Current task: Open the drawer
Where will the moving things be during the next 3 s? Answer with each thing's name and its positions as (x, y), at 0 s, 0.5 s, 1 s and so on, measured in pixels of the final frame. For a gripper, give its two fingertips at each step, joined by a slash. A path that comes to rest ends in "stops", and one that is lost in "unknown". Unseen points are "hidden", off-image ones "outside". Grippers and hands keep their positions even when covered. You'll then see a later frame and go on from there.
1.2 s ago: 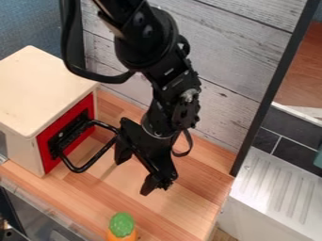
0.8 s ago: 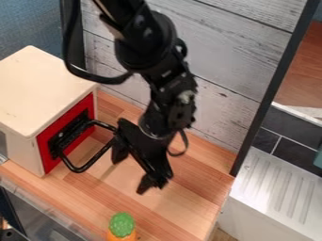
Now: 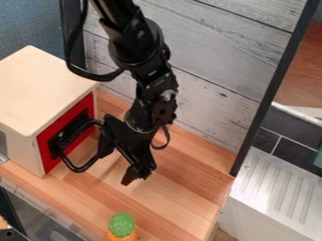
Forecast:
red-fronted wooden drawer: (49, 125) (49, 125) (49, 125) (49, 125) (50, 125) (63, 132) (81, 141)
black robot gripper: (100, 157)/(124, 184) (101, 151)/(124, 177) (93, 145)/(117, 172) (82, 154)/(101, 176) (83, 161)/(94, 172) (100, 175)/(109, 181) (121, 189)/(130, 196)

